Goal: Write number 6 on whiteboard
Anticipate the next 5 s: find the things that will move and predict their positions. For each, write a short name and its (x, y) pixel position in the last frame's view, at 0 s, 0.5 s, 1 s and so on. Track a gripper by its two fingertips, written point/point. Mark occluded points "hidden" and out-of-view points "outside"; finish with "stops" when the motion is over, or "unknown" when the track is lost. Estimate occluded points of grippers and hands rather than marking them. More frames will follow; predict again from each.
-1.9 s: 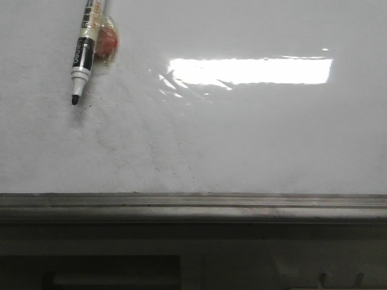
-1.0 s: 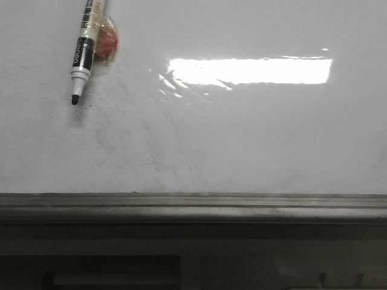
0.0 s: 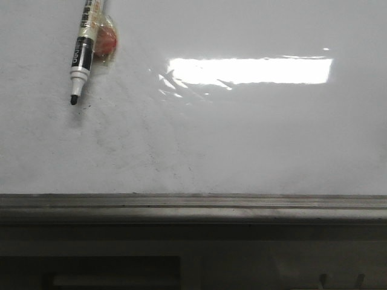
black whiteboard marker with taped red magnet: (89, 31) (89, 31) (89, 31) (97, 30) (89, 34) (55, 54) (80, 63) (92, 50) (91, 47) (166, 27) hidden
left gripper: outside outside (50, 32)/(4, 56) (85, 46)/(54, 56) (89, 62)/(70, 58) (35, 94)/(26, 76) (56, 106)/(48, 82) (69, 92)/(59, 67) (70, 91)/(59, 66) outside outside
right gripper: outside outside outside outside outside (377, 52)/(366, 12) (243, 36)/(215, 3) (159, 49)/(116, 6) (134, 42)/(106, 17) (208, 23)/(190, 6) outside

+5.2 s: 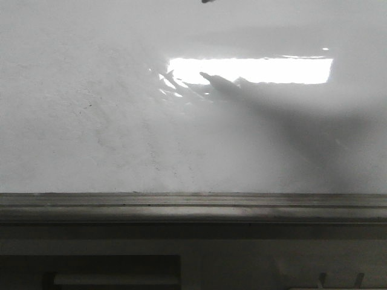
black whiteboard marker with taped red magnet: hidden (284, 6) (265, 75) (261, 64) (233, 57) (224, 33) (223, 28) (224, 27) (221, 27) (130, 6) (49, 5)
left gripper: outside outside outside outside outside outside (193, 63)/(187, 46) (194, 63)/(188, 46) (193, 70)/(186, 52) (120, 23)/(109, 13) (50, 22)/(35, 30)
right gripper: outside (314, 6)/(298, 0) (294, 70)/(277, 59) (295, 59)/(277, 45) (269, 48)/(251, 32) (267, 24)/(249, 7) (271, 14)/(254, 0) (271, 13)/(256, 0) (268, 10)/(252, 0) (311, 9)/(283, 0) outside

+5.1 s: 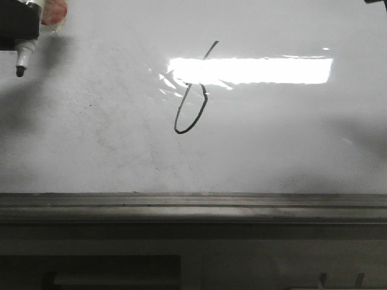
black whiteboard marker with taped red magnet: (34, 6) (59, 30) (54, 31) stops
left gripper: (38, 25)/(22, 37) (64, 64)/(48, 71) (77, 57)/(34, 79) outside outside outside outside outside outside outside outside

